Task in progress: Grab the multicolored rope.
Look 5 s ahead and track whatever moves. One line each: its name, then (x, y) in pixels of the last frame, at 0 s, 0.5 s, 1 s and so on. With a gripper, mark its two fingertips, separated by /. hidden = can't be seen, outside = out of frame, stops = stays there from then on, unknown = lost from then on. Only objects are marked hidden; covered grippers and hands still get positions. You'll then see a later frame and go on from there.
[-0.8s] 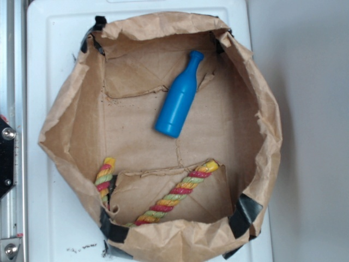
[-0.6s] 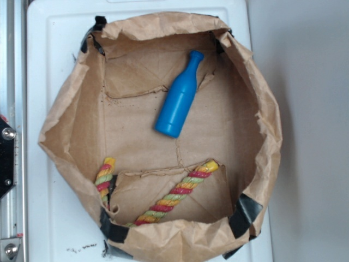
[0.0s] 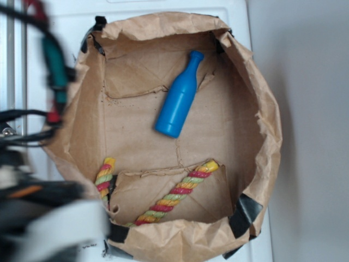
black robot gripper: outside outside (171, 208)/(140, 148) (180, 213)/(154, 160) (180, 216)/(155, 164) (181, 217)/(157, 168) (194, 214)/(169, 169) (205, 202)/(184, 168) (200, 189)/(190, 177) (195, 188)/(186, 176) (191, 185)/(180, 170)

